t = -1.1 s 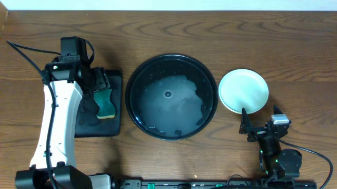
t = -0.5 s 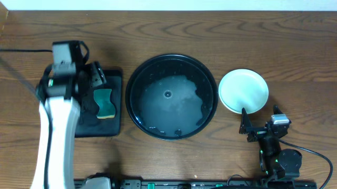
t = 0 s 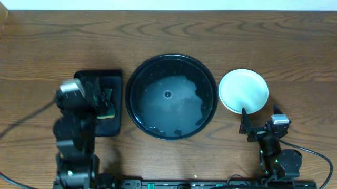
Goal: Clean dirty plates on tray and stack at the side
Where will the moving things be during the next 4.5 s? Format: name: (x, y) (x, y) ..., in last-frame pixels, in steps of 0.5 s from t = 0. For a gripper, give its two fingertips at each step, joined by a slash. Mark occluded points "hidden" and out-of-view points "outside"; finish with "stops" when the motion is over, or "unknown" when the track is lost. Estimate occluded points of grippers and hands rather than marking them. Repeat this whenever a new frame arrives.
robot's left gripper: (74, 83)/(98, 79) (89, 104)/(112, 103) (94, 108)/(116, 108) stops

